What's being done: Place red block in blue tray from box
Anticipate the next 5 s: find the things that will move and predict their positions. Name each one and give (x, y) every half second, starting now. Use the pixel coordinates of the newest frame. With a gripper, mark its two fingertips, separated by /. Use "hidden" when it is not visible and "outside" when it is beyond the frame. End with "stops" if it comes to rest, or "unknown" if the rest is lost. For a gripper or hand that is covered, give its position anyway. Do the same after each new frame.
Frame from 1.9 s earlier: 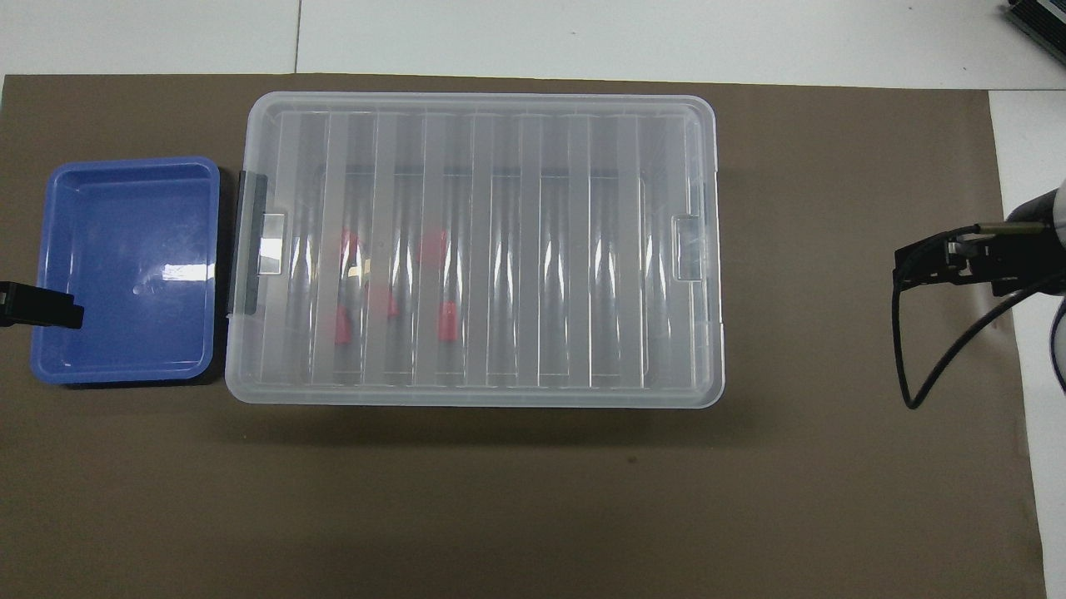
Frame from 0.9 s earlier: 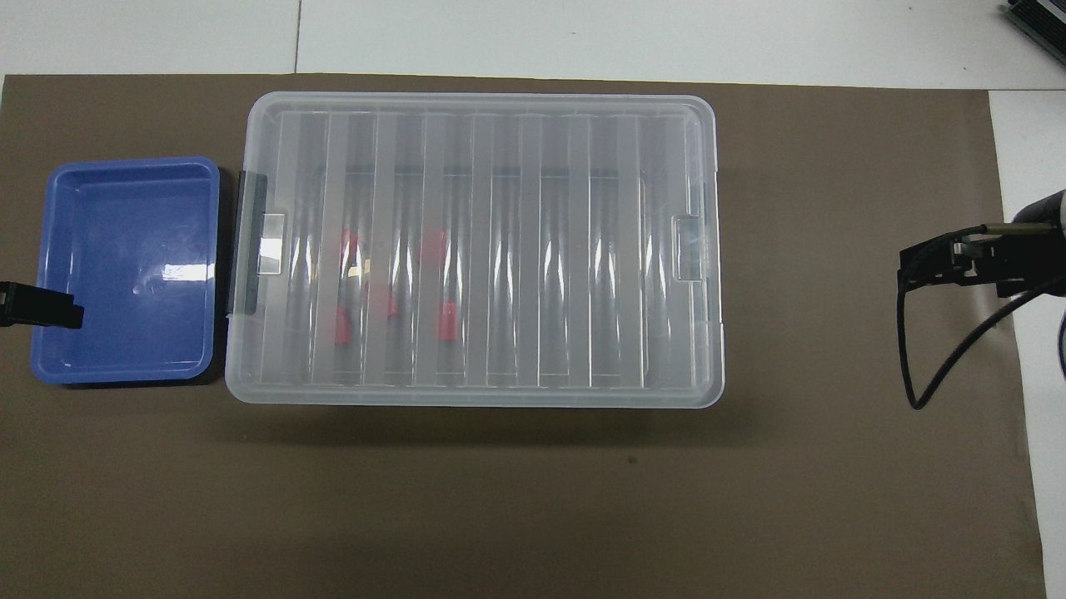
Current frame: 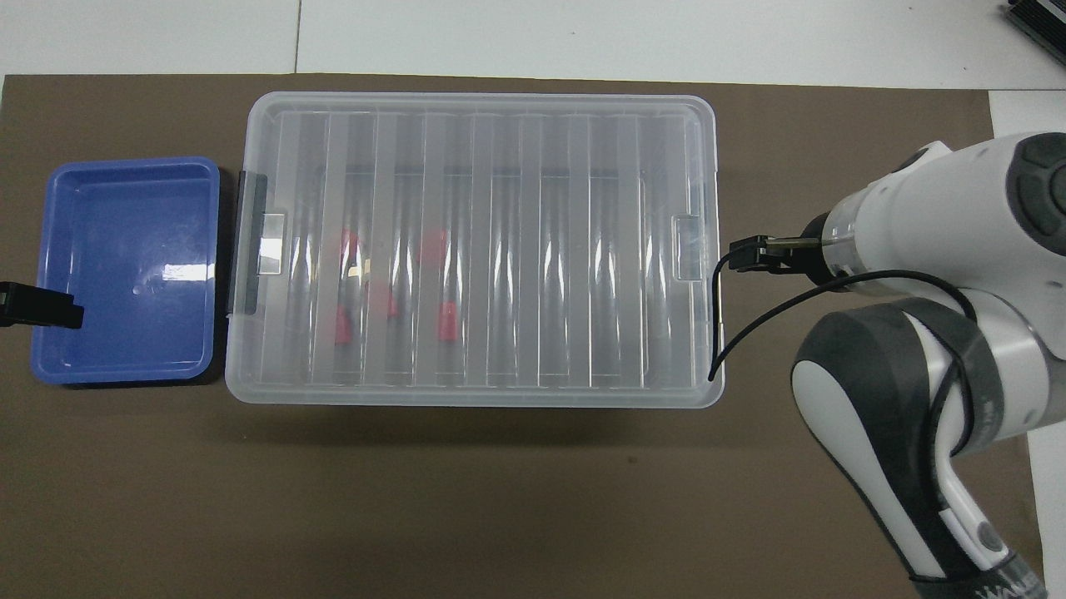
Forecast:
clear ribbed plastic lid: (480, 250) (480, 250) (481, 250) (518, 250) (574, 250) (627, 251) (658, 253) stops
robot's left gripper: (70, 315)/outside (70, 315)/outside (70, 315)/outside (70, 316)/outside (70, 316)/outside (72, 316)/outside (74, 316)/outside (74, 316)/outside (74, 316)/outside (151, 268)/(61, 289) (323, 241)/(246, 263)
robot's right gripper: (807, 263)/(733, 260) (772, 258)/(702, 255) (770, 261)/(701, 258) (815, 249)/(746, 252) (869, 240)/(801, 250) (925, 236)/(859, 254) (950, 235)/(886, 259) (950, 248)/(883, 269) (980, 282)/(900, 285) (1012, 277)/(924, 271) (1012, 275)/(921, 268)

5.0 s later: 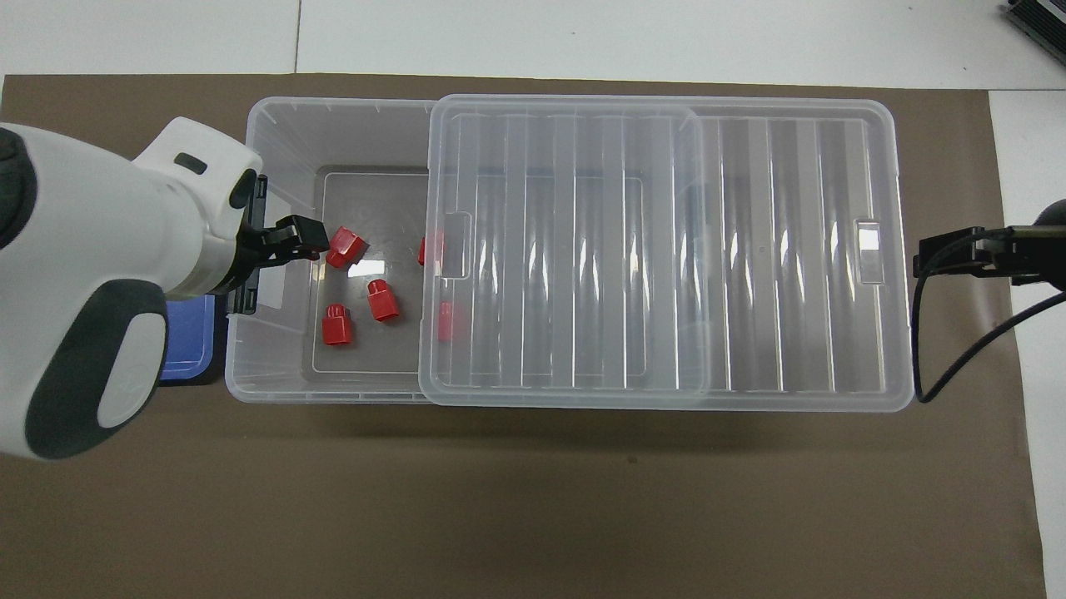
red block: (383, 301) (383, 301) (383, 301) (383, 301) (385, 303) (385, 301) (373, 300) (332, 290) (175, 279) (59, 277) (83, 272)
robot's left gripper: (324, 240)/(247, 263) (373, 236)/(312, 254) (414, 273)/(359, 294) (410, 277)/(357, 298) (407, 287)/(358, 305) (393, 294)/(373, 301) (384, 293)/(363, 301) (332, 277)/(306, 286) (174, 268)/(143, 274) (37, 262)/(7, 265) (94, 260)/(68, 261)
robot's right gripper: (1012, 275)/(921, 268) (1011, 281)/(920, 274) (1011, 281)/(920, 274) (1028, 278)/(933, 271) (1024, 285)/(930, 276) (1026, 285)/(932, 276) (1026, 285)/(932, 276) (1026, 285)/(932, 276) (1026, 285)/(932, 276) (1029, 285)/(935, 275) (1021, 256)/(964, 246)

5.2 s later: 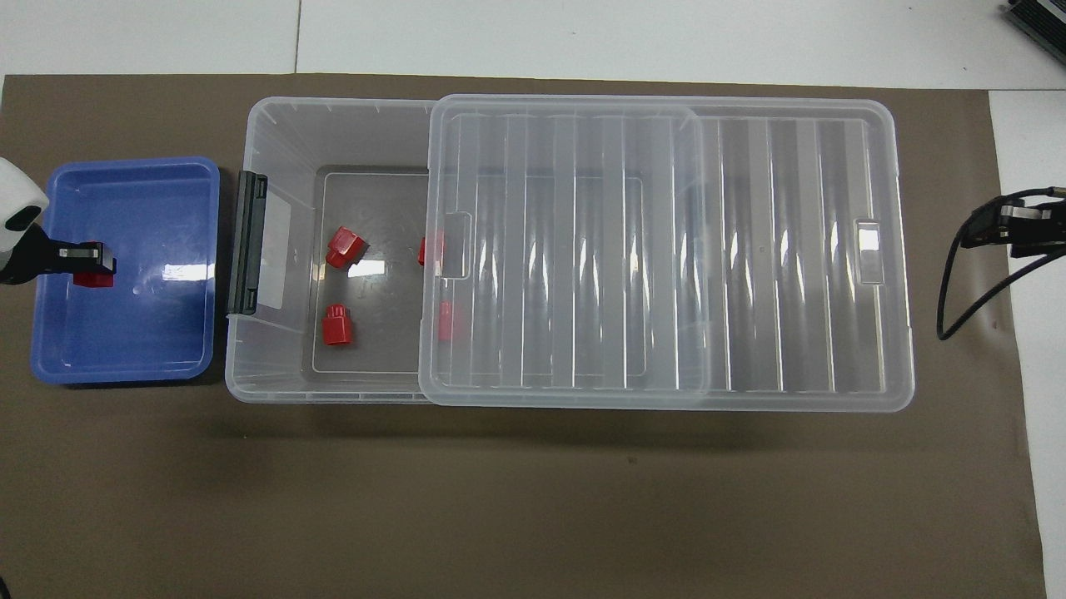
clear ribbed plastic lid: (665, 253) (665, 253) (665, 253) (658, 253) (645, 253) (594, 253) (531, 251) (502, 251) (491, 251) stops
red block: (93, 270) (124, 276) (137, 280) (147, 287) stops
robot's left gripper: (111, 264)/(87, 265) (136, 275)/(113, 274) (152, 281)/(130, 280) (160, 289)/(139, 288) (173, 289)/(123, 286) (157, 277)/(102, 273) (74, 284)/outside (62, 285)/outside outside (9, 271)/outside (43, 269)/outside
robot's right gripper: (1012, 244)/(968, 235) (963, 218)/(960, 217) (941, 218)/(940, 218) (917, 222)/(916, 222) (883, 224)/(883, 224) (824, 228)/(824, 228) (758, 239)/(758, 239) (744, 244)/(744, 244) (737, 247)/(737, 247) (758, 250)/(757, 250) (881, 251)/(861, 250)

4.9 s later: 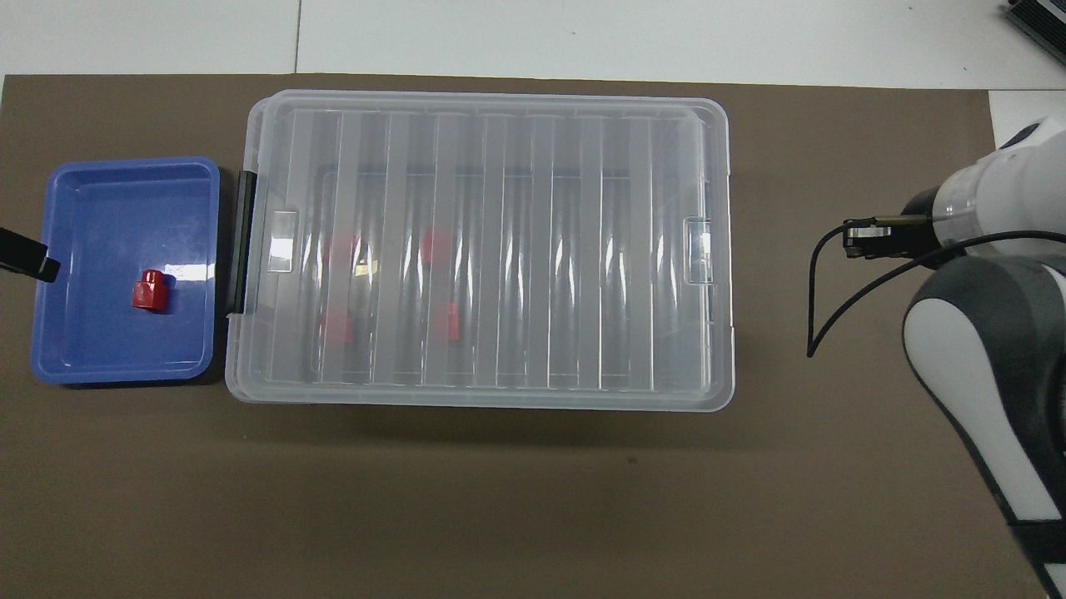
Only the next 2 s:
robot's left gripper: (45, 270)/outside (47, 265)/outside (35, 265)/outside (27, 268)/outside (23, 272)/outside
robot's right gripper: (863, 250)/(852, 249) (979, 264)/(900, 255) (997, 264)/(905, 250) (972, 274)/(882, 258) (963, 277)/(873, 262)

